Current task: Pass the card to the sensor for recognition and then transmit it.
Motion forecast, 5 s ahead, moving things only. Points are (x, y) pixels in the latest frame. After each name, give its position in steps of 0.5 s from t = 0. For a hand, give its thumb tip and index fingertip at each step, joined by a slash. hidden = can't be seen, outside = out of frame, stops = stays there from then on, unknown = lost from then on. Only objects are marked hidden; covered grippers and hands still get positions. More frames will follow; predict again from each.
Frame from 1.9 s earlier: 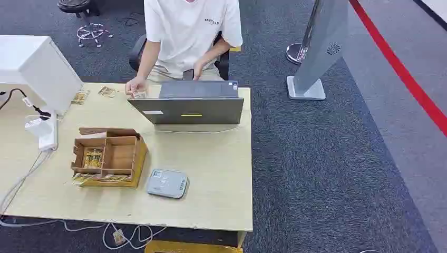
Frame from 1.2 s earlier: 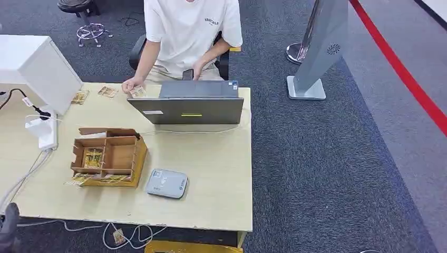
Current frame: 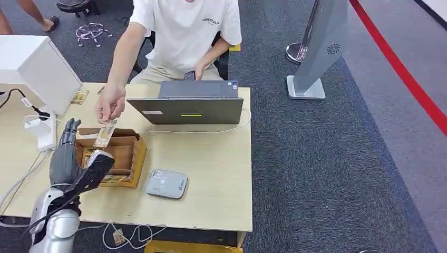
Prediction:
gold patterned card: (105, 133) (104, 132) (113, 125) hidden hidden hidden hidden hidden hidden hidden (146, 108)
gray card reader: (167, 183) (167, 183) (167, 183) (166, 183) (165, 183) (164, 182) (161, 182) (158, 182) stops
robot hand: (98, 155)/(79, 121) (114, 138)/(89, 98) (113, 131)/(114, 124) (139, 154)/(141, 145) (165, 176)/(167, 167) (184, 193)/(187, 183) (176, 188)/(178, 179) (168, 184)/(169, 175) (163, 180)/(163, 172) (162, 169)/(162, 161) (147, 113)/(147, 104)
human hand on the left: (106, 119)/(101, 121) (102, 118)/(96, 120) (111, 117)/(103, 118) (126, 117)/(123, 120) (140, 118)/(143, 122) (150, 116)/(156, 121) (141, 105)/(143, 108) (131, 93)/(129, 96) (123, 87)/(121, 90) (123, 103)/(126, 105) (122, 95)/(116, 99)
human hand on the right: (196, 75)/(196, 81) (196, 75)/(196, 81) (196, 75)/(196, 81) (195, 75)/(195, 81) (193, 75)/(194, 81) (192, 75)/(193, 80) (192, 75)/(193, 80) (193, 75)/(192, 80) (192, 75)/(192, 80) (189, 75)/(189, 80) (185, 75)/(185, 80)

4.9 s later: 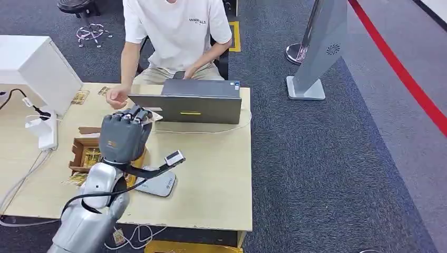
gold patterned card: (149, 117) (134, 71) (185, 159) (185, 163) (185, 166) (161, 141) (121, 102) (117, 101) (113, 100) stops
gray laptop: (189, 103) (189, 103) (189, 103) (191, 97) (191, 94) (191, 94) (191, 94) (191, 94) (191, 94) (191, 94) (190, 97)
robot hand: (149, 122)/(150, 114) (136, 75)/(136, 64) (152, 89)/(152, 44) (138, 160)/(147, 120) (124, 202)/(132, 167) (116, 201)/(115, 167) (116, 198)/(114, 163) (117, 191)/(113, 156) (118, 184)/(112, 149) (117, 178)/(112, 155) (114, 177)/(114, 167)
human hand on the left: (122, 103)/(118, 107) (119, 66)/(109, 69) (152, 71)/(152, 80) (146, 72)/(149, 79) (161, 101)/(163, 113) (165, 124)/(160, 144) (134, 93)/(124, 108) (145, 83)/(137, 94) (156, 74)/(151, 80) (170, 68)/(168, 72) (169, 72)/(166, 77)
human hand on the right: (185, 75)/(185, 80) (186, 74)/(185, 80) (186, 74)/(186, 80) (193, 72)/(193, 77) (197, 71)/(198, 76) (197, 72)/(199, 76) (196, 71)/(197, 76) (193, 71)/(194, 75) (190, 70)/(191, 74) (188, 70)/(188, 74) (186, 72)/(186, 77)

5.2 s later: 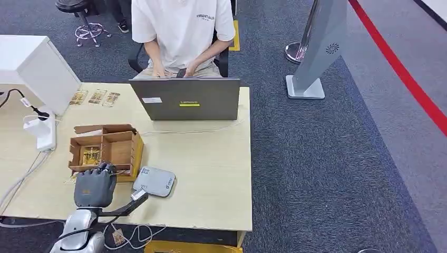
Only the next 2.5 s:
gold patterned card: (114, 173) (120, 170) (120, 131) (125, 87) hidden (131, 100)
robot hand: (114, 177)/(114, 168) (122, 173)/(122, 166) (121, 134)/(123, 126) (124, 91)/(124, 84) (139, 97)/(132, 65) (88, 132)/(69, 86)
human hand on the left: (163, 75)/(159, 80) (149, 75)/(145, 79) (102, 96)/(112, 107) (126, 82)/(114, 87) (109, 75)/(102, 81) (125, 91)/(121, 96)

